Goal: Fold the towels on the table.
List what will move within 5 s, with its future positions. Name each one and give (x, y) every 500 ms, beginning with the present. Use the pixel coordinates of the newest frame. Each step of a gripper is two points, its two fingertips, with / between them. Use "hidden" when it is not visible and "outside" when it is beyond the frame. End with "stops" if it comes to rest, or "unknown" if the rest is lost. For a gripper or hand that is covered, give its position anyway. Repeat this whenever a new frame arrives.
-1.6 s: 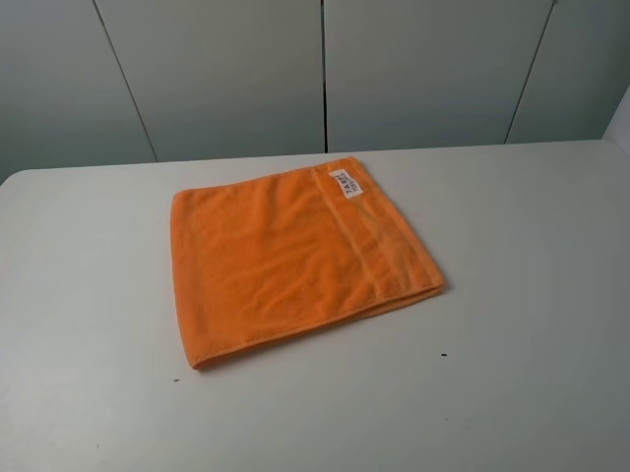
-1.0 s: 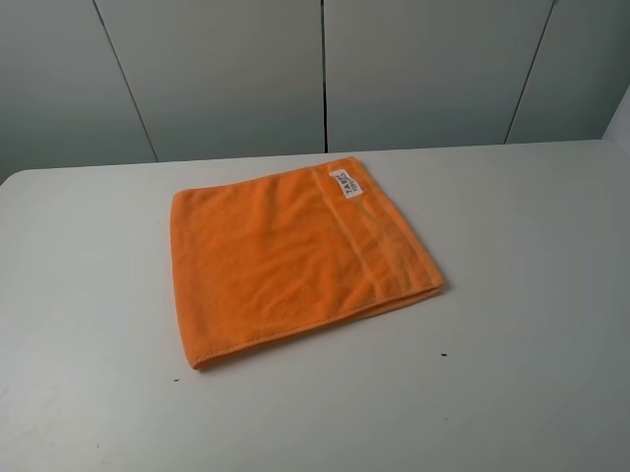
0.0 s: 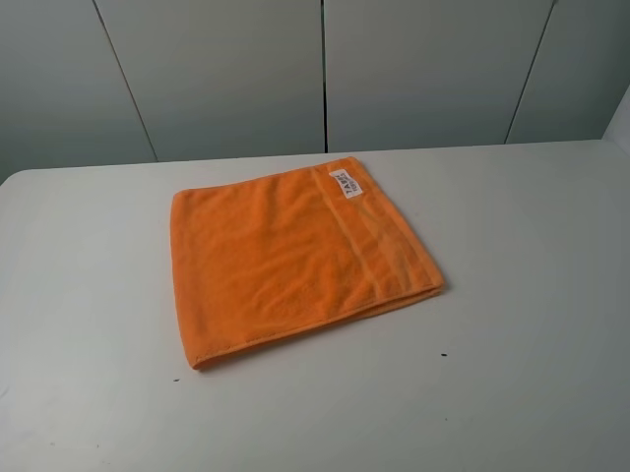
left gripper: outside outside outside (61, 220)/(31, 190) (119, 236)/(86, 200) (136, 271)/(104, 224) (145, 289)/(118, 236) (162, 309)/(140, 253) (179, 328)/(162, 269) (188, 347)/(175, 286) (200, 358)/(185, 296)
right gripper: outside outside outside (540, 255)/(588, 174) (483, 290)/(505, 204) (476, 320)/(472, 232) (471, 320)/(463, 231) (460, 313)/(448, 239) (448, 307)/(434, 247) (438, 311)/(426, 251) (443, 320)/(433, 259)

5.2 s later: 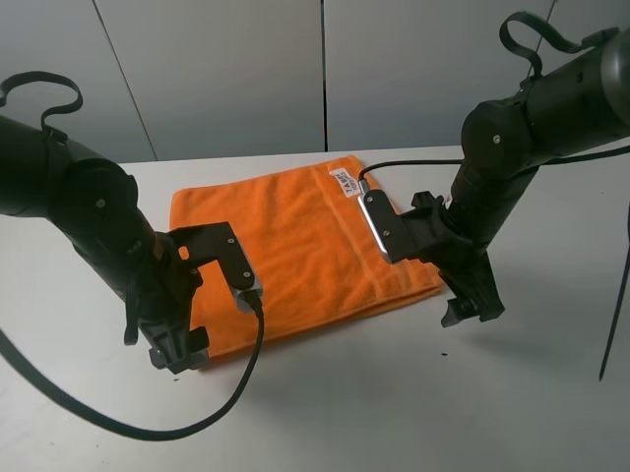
orange towel: (292, 257) (292, 257) (292, 257) (292, 257) (292, 257) (292, 257) (294, 259) (295, 262) (297, 259) (299, 247) (299, 235)
left gripper: (204, 361)/(188, 298) (204, 364)/(188, 302) (205, 367)/(189, 305) (208, 378)/(193, 316) (219, 396)/(203, 332) (225, 401)/(208, 339) (224, 384)/(213, 346) (223, 367)/(217, 351) (216, 350)/(213, 343) (203, 319)/(201, 312) (193, 270)/(191, 264)
right gripper: (443, 324)/(434, 262) (440, 329)/(429, 267) (437, 334)/(424, 272) (437, 336)/(423, 274) (437, 336)/(423, 274) (437, 336)/(423, 274) (432, 329)/(412, 279) (423, 314)/(407, 285) (413, 291)/(409, 281) (417, 272)/(415, 263) (423, 244)/(421, 235)

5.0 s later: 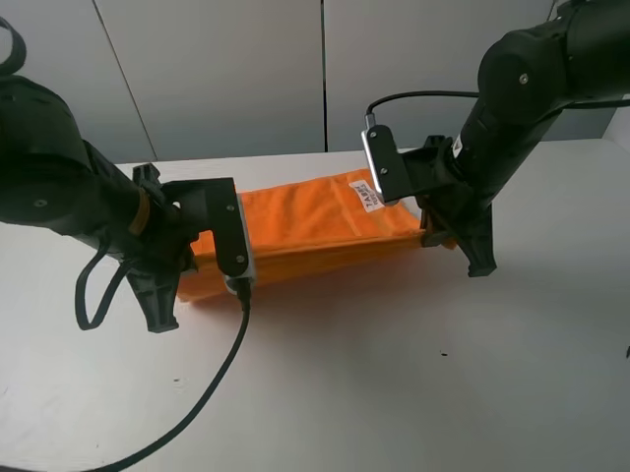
orange towel: (299, 235) (290, 222) (288, 208) (281, 202) (280, 203) (285, 210) (285, 213) (276, 214) stops
left gripper: (193, 270)/(191, 264) (175, 213)/(173, 206) (174, 187)/(172, 180) (167, 177)/(165, 170) (170, 174)/(168, 168) (187, 183)/(185, 176) (193, 189)/(191, 181) (188, 196)/(183, 181) (183, 202)/(183, 180) (174, 199)/(154, 181) (172, 200)/(125, 191)
right gripper: (423, 244)/(421, 235) (400, 184)/(399, 175) (392, 164)/(390, 155) (380, 165)/(378, 157) (373, 171)/(371, 164) (376, 182)/(374, 174) (376, 192)/(373, 183) (380, 196)/(376, 180) (382, 201)/(380, 173) (379, 204)/(390, 180) (365, 199)/(401, 189)

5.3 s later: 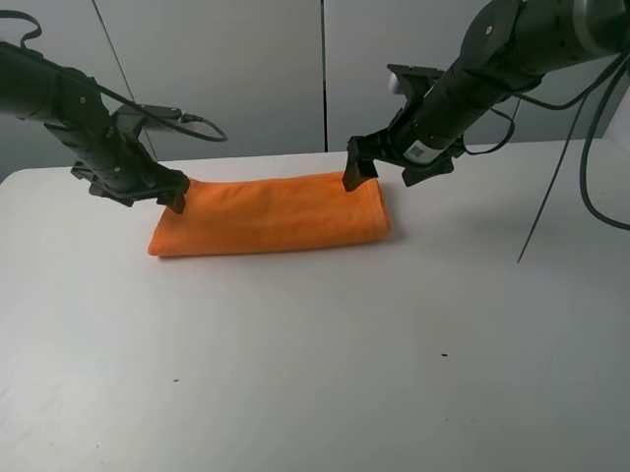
left gripper: (180, 209)/(128, 203) (185, 232)/(136, 226) stops
right gripper: (348, 189)/(407, 184) (348, 174)/(406, 172) (348, 192)/(405, 191) (347, 201)/(402, 201) (351, 201)/(404, 203) (355, 194)/(405, 200) (348, 203)/(398, 210) (336, 204)/(391, 213) (322, 207)/(378, 215) (330, 209)/(359, 213) (329, 201)/(340, 204)

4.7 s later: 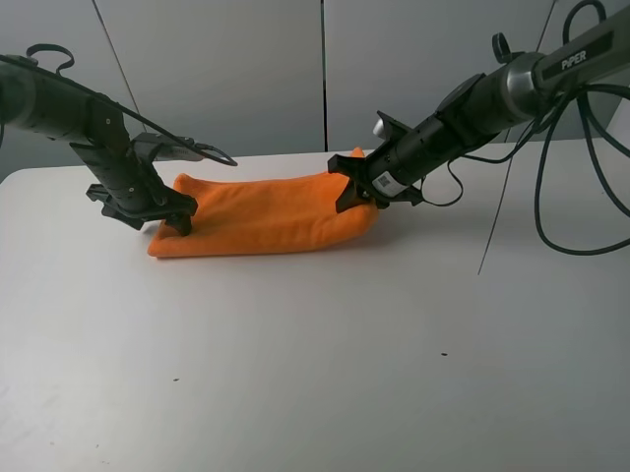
orange towel: (268, 213) (257, 211) (234, 210) (227, 211) (222, 213) (220, 216) (217, 217) (214, 217) (213, 218) (208, 219) (208, 220)
left gripper: (185, 234)/(138, 229) (184, 235)/(138, 229) (184, 235)/(138, 229) (184, 235)/(138, 229) (184, 235)/(138, 229) (184, 235)/(138, 229) (184, 235)/(138, 229) (182, 233)/(135, 225) (170, 211)/(120, 199) (142, 137)/(83, 125) (119, 94)/(53, 82)
right gripper: (338, 210)/(350, 212) (322, 194)/(332, 198) (260, 186)/(270, 192) (247, 179)/(256, 186) (235, 181)/(244, 188) (229, 185)/(237, 192) (221, 190)/(230, 197) (213, 196)/(222, 203) (213, 203)/(222, 209) (174, 176)/(214, 213) (106, 190)/(167, 231)

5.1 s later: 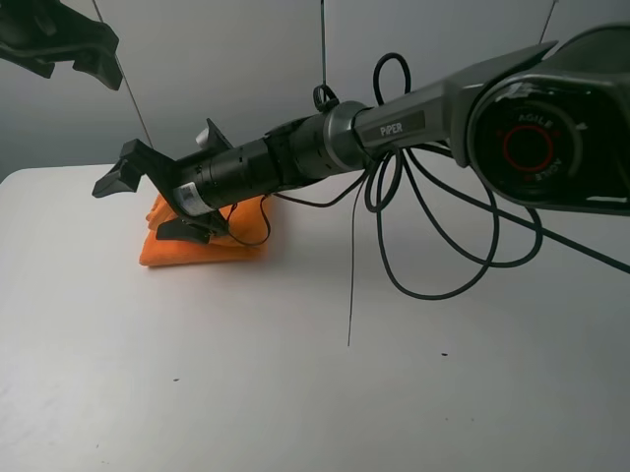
left gripper: (116, 88)/(48, 77) (102, 84)/(40, 74) (29, 33)/(6, 20) outside outside outside outside outside outside outside outside
right gripper: (94, 194)/(157, 234) (100, 202)/(168, 234) (160, 197)/(233, 202) (337, 166)/(419, 143) (548, 189)/(602, 161) outside outside outside outside outside outside

